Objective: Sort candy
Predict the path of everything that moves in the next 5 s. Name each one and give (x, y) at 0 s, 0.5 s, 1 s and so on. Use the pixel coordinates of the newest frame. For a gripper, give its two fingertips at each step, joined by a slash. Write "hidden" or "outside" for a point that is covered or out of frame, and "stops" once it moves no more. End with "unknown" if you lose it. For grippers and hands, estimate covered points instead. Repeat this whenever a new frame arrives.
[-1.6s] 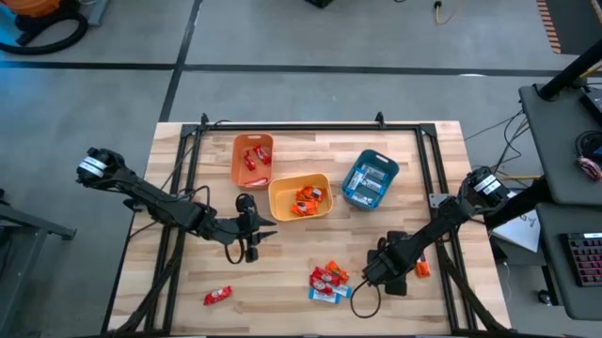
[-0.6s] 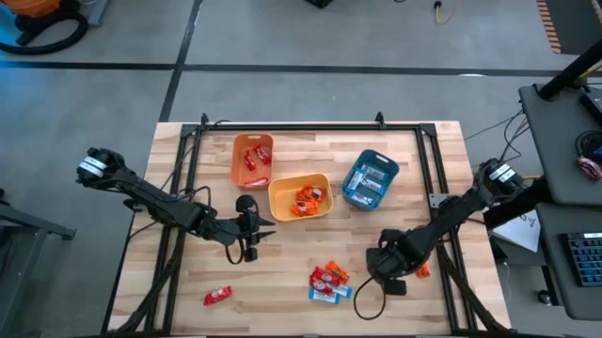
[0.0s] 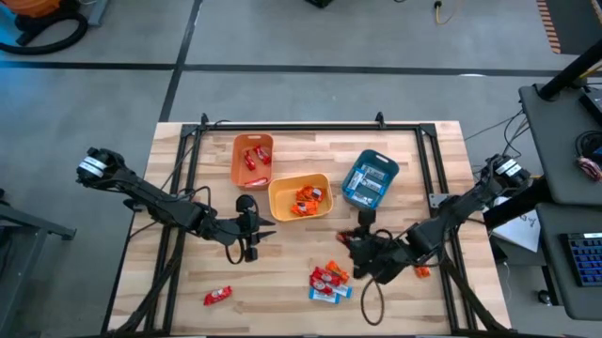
orange wrapped candy: (343, 238) (326, 219) (309, 200) (293, 191) stops
red wrapped candy: (217, 296) (217, 296) (217, 296) (217, 296) (217, 296) (217, 296) (217, 296) hidden hidden (252, 251) (259, 196)
robot's left gripper: (275, 225)/(276, 231) (272, 220)/(272, 226) (251, 228)/(252, 234) (235, 249)/(235, 255) (220, 266)/(221, 280) (218, 282)/(218, 295) (221, 287)/(222, 300) (221, 290)/(221, 296) (224, 294)/(224, 297) (251, 265)/(251, 268) (259, 181)/(260, 183)
robot's right gripper: (338, 237)/(338, 234) (312, 192)/(313, 190) (307, 191)/(308, 187) (306, 192)/(309, 183) (310, 192)/(313, 183) (310, 193)/(313, 185) (311, 194)/(314, 185) stops

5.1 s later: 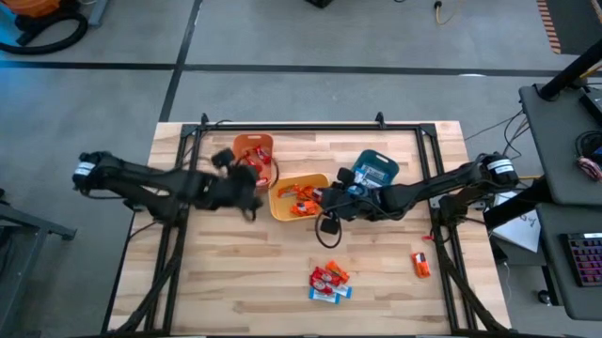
red wrapped candy: (261, 182) hidden hidden hidden hidden (259, 169) stops
orange wrapped candy: (420, 265) (420, 265) (420, 265) (420, 265) (420, 265) (420, 265) (420, 265) (420, 265) (420, 265) (420, 265) (404, 262)
robot's left gripper: (257, 169)/(258, 171) (255, 151)/(256, 153) (258, 155)/(259, 157) (258, 154)/(261, 159) (255, 152)/(259, 160) (256, 155)/(261, 163) (266, 181)/(269, 192) (270, 194)/(271, 205) stops
robot's right gripper: (314, 199)/(317, 190) (325, 209)/(328, 200) (341, 232)/(344, 225) (348, 245)/(351, 239) (369, 247)/(373, 241) (389, 242)/(394, 236) (399, 254)/(404, 248) (412, 267)/(422, 258) (412, 272)/(421, 266) (415, 267)/(421, 263) (415, 266)/(416, 265)

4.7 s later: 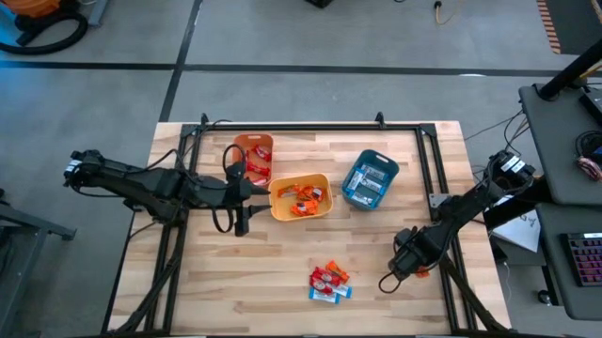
orange wrapped candy: (420, 265) (393, 259) (367, 254) (336, 240) (314, 196) (303, 191) (303, 191) (307, 195) (312, 200) (317, 205) (317, 205)
robot's left gripper: (270, 194)/(271, 205) (270, 194)/(271, 205) (273, 202)/(274, 213) (277, 222)/(276, 234) (277, 234)/(276, 245) (278, 234)/(277, 246) (279, 235)/(278, 247) (279, 235)/(278, 247) (289, 245)/(288, 256) (303, 267)/(301, 278) (311, 278)/(309, 289)
robot's right gripper: (413, 268)/(419, 264) (414, 265)/(415, 265) (390, 265)/(390, 265) (338, 242)/(338, 242) (315, 200)/(315, 200) (306, 194)/(306, 194) (306, 193)/(306, 193) (307, 195)/(309, 188) (322, 212)/(325, 202) (342, 254)/(343, 242) (352, 268)/(353, 255)

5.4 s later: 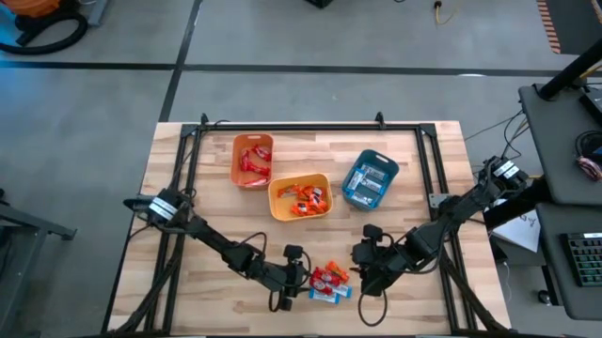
red wrapped candy: (321, 285) (321, 285) (324, 281) (327, 277) (327, 272) (325, 269) (330, 252) (343, 193) (320, 158) (291, 155) (276, 156)
robot's left gripper: (314, 278)/(312, 288) (317, 277)/(315, 286) (315, 280)/(315, 281) (317, 278)/(317, 278) (318, 268)/(318, 268) (319, 269)/(319, 269) (311, 273)/(311, 276) (281, 240)/(281, 244) (261, 198)/(262, 201) (248, 181)/(249, 184) (246, 181)/(247, 184)
robot's right gripper: (350, 268)/(351, 256) (350, 268)/(351, 256) (350, 267)/(351, 255) (346, 268)/(347, 256) (331, 282)/(331, 270) (328, 275)/(328, 269) (332, 261)/(332, 260) (351, 196)/(352, 195) (326, 158)/(327, 158) (296, 157)/(296, 156) (281, 158)/(282, 157)

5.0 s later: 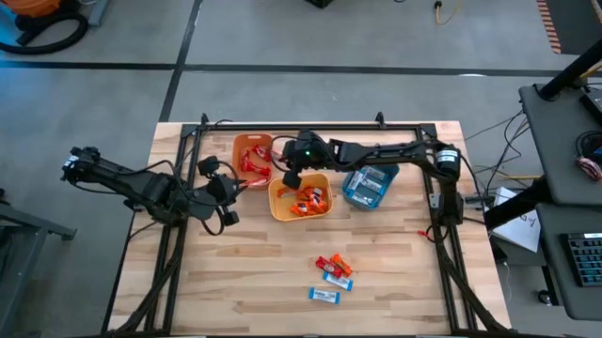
red wrapped candy: (276, 156) (262, 159) (258, 165) (254, 172) stops
robot's left gripper: (246, 181)/(247, 184) (246, 181)/(247, 184) (246, 181)/(247, 184) (248, 194)/(249, 197) (267, 227)/(267, 229) (287, 248)/(287, 251) (301, 281)/(300, 284) (314, 292)/(312, 300) (320, 290)/(317, 302) (320, 288)/(318, 297) (318, 292)/(318, 292)
robot's right gripper: (281, 158)/(282, 157) (269, 159)/(269, 157) (258, 166)/(259, 162) (265, 174)/(267, 164) (300, 206)/(299, 194) (338, 240)/(338, 228) (365, 271)/(365, 259) (374, 283)/(374, 271) (376, 281)/(375, 269) (375, 280)/(374, 268) (368, 277)/(367, 265)

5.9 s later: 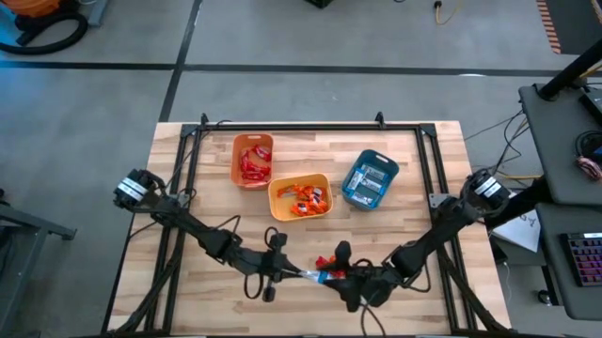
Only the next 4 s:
blue and white wrapped candy: (309, 275) (310, 275) (314, 268) (331, 237) (348, 202) (360, 183) (362, 188) stops
robot's left gripper: (303, 274)/(303, 275) (302, 274)/(302, 275) (303, 271)/(303, 275) (289, 255)/(288, 265) (282, 234)/(284, 244) (283, 234)/(284, 245) (289, 241)/(290, 252) (304, 254)/(304, 265) (321, 264)/(320, 274)
robot's right gripper: (321, 281)/(319, 269) (313, 279)/(311, 272) (313, 276)/(313, 275) (331, 228)/(331, 227) (368, 177)/(369, 176) (370, 180)/(374, 175) (367, 178)/(372, 172) (356, 220)/(358, 212) (360, 237)/(361, 228)

